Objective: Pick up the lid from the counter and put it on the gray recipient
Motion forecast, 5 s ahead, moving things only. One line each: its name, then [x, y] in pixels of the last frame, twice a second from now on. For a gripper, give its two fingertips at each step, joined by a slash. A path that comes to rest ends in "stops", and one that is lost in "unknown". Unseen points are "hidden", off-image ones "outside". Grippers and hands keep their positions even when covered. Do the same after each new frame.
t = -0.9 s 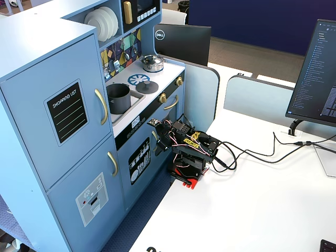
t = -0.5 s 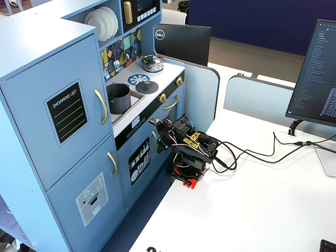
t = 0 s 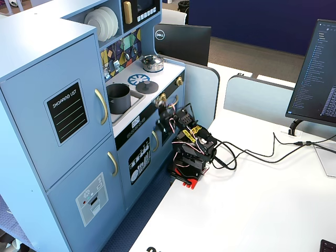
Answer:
gray round lid: [147, 87] [147, 87] [147, 87] [147, 87] [147, 87] [147, 87] [147, 84] [142, 76] [128, 80] [118, 84] [116, 87]
black robot gripper: [154, 131]/[155, 129] [149, 113]/[150, 111] [144, 95]/[146, 93] [142, 90]/[146, 87] [140, 88]/[147, 84] [142, 86]/[147, 83] [143, 82]/[147, 80] [138, 75]/[142, 72] [124, 78]/[127, 74] [114, 81]/[117, 77] [112, 85]/[116, 81]

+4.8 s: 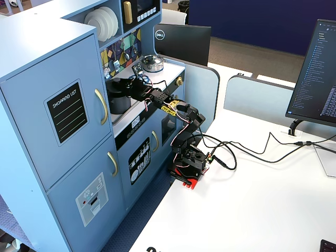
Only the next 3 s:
black robot gripper: [112, 84]/[115, 80] [112, 87]/[117, 82] [112, 90]/[118, 84] [120, 99]/[127, 93] [130, 110]/[137, 103] [143, 132]/[147, 124] [153, 150]/[153, 141]

